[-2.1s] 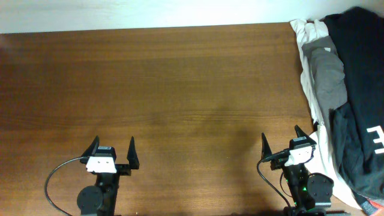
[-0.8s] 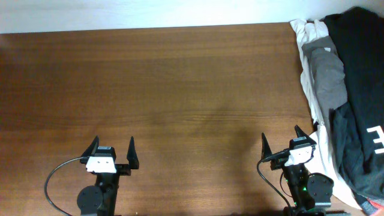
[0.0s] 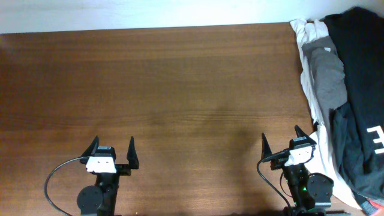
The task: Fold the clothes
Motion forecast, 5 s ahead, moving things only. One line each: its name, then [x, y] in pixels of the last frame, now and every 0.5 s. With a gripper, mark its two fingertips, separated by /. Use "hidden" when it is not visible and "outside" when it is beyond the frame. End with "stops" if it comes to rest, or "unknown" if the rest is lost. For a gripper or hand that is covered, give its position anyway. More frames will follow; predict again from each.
black Nike T-shirt: [361, 101] [361, 101] [361, 101] [361, 101] [361, 101] [361, 101] [361, 99] [338, 91] [315, 87] stops
robot's left gripper: [97, 138]/[129, 137] [96, 138]/[129, 137] [96, 138]/[129, 137] [89, 126]/[122, 123] [90, 116]/[123, 111] [90, 116]/[123, 111] [90, 113]/[122, 108] [90, 107]/[122, 103] [101, 104]/[130, 100] [171, 103]/[195, 105] [204, 108]/[222, 107]
robot's right gripper: [264, 133]/[295, 126] [264, 133]/[295, 126] [265, 133]/[296, 127] [281, 123]/[315, 123] [318, 104]/[351, 116] [326, 117]/[347, 127] [341, 115]/[341, 115] [237, 91]/[237, 91] [213, 79]/[233, 72] [319, 68]/[359, 76] [319, 72]/[357, 82]

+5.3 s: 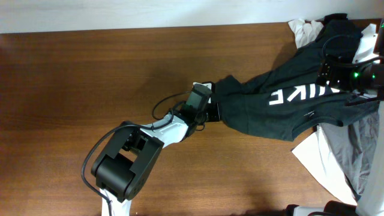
black Nike T-shirt: [313, 88] [312, 88] [312, 88] [312, 88] [262, 86] [225, 89] [218, 89] [205, 91] [188, 93] [178, 95] [178, 95]
grey garment: [347, 108] [347, 108] [347, 108] [347, 108] [345, 108] [342, 108] [341, 108] [340, 107] [338, 106] stops
robot's left gripper: [219, 106]/[221, 106] [177, 81]/[178, 81] [209, 113]/[218, 111] [220, 110]/[220, 110] [156, 87]/[156, 87] [134, 113]/[154, 99] [171, 121]/[175, 119] [118, 117]/[118, 117] [104, 131]/[123, 111] [169, 154]/[187, 141] [175, 152]/[184, 145]

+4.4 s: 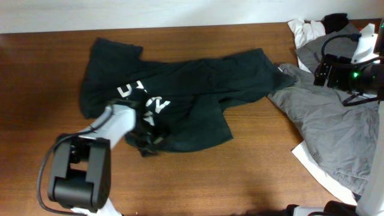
black Nike T-shirt: [178, 95] [178, 95] [176, 96] [169, 101] [161, 106] [160, 107] [160, 107] [160, 107] [158, 99] [163, 81] [170, 62]
robot's left gripper: [158, 152]/[176, 139] [175, 152]/[185, 145] [172, 149]/[179, 143] [145, 149]/[145, 149] [76, 147]/[76, 147] [75, 148]/[75, 148] [76, 149]/[76, 149] [76, 150]/[76, 150] [77, 140]/[77, 140] outside outside
robot's right gripper: [316, 72]/[353, 82] [316, 72]/[353, 82] [316, 72]/[353, 82] [315, 76]/[352, 86] [297, 90]/[329, 99] [256, 124]/[281, 126] [256, 130]/[276, 133] [266, 129]/[270, 130] [277, 103]/[277, 103] [351, 32]/[351, 32] [348, 16]/[348, 16]

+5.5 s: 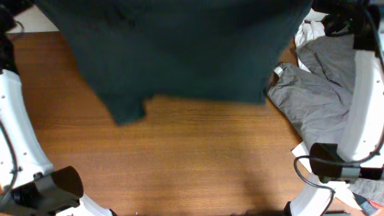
black Nike T-shirt: [177, 42] [176, 38] [186, 82] [184, 92] [182, 101] [179, 102] [175, 92] [175, 92] [178, 95] stops
robot's left gripper: outside [52, 54]/[52, 54] [93, 116]/[93, 116] [67, 133]/[67, 133] [71, 146]/[71, 146] [63, 149]/[63, 149] [61, 119]/[61, 119] [71, 103]/[71, 103] [76, 124]/[76, 124] [76, 119]/[76, 119] [77, 120]/[83, 115]
robot's right gripper: outside [316, 47]/[316, 47] [288, 105]/[288, 105] [284, 134]/[285, 134] [294, 144]/[294, 144] [293, 142]/[294, 142] [282, 112]/[282, 112] [281, 108]/[281, 108] [301, 127]/[301, 127] [296, 127]/[296, 127] [296, 124]/[296, 124]

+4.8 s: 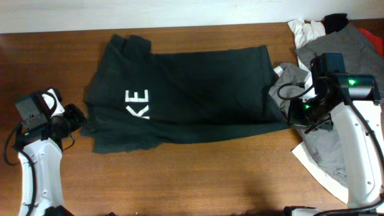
robot's left gripper: [75, 117]/[80, 113] [84, 120]/[90, 115] [101, 118]/[108, 115] [101, 119]/[108, 115] [108, 120]/[108, 120] [90, 120]/[90, 120] [67, 119]/[67, 119] [93, 99]/[93, 99] [97, 98]/[97, 98] [97, 105]/[113, 96] [100, 118]/[113, 110]
robot's right gripper: [295, 124]/[296, 124] [296, 124]/[296, 124] [296, 124]/[296, 124] [296, 124]/[296, 124] [296, 123]/[296, 123] [296, 122]/[296, 122] [298, 115]/[298, 115] [287, 102]/[287, 102] [281, 99]/[282, 99] [276, 102]/[289, 103] [273, 116]/[283, 117]

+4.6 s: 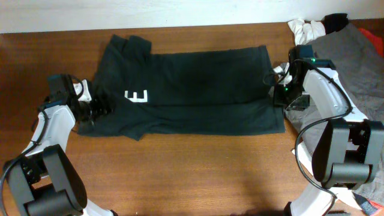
black Nike T-shirt: [180, 92] [176, 95] [173, 98] [167, 101] [164, 102] stops
robot's left gripper: [98, 114]/[115, 104] [102, 120]/[114, 112] [96, 136]/[108, 129] [86, 144]/[99, 134] [86, 144]/[100, 133] [87, 143]/[102, 131] [94, 130]/[117, 120] [110, 131]/[133, 126] [120, 142]/[137, 139] [126, 139]/[132, 138] [127, 138]/[136, 137]
robot's right gripper: [276, 106]/[289, 108] [272, 117]/[282, 118] [272, 122]/[282, 123] [260, 114]/[269, 114] [252, 95]/[261, 95] [254, 95]/[267, 95] [253, 117]/[267, 116] [250, 130]/[264, 130] stops

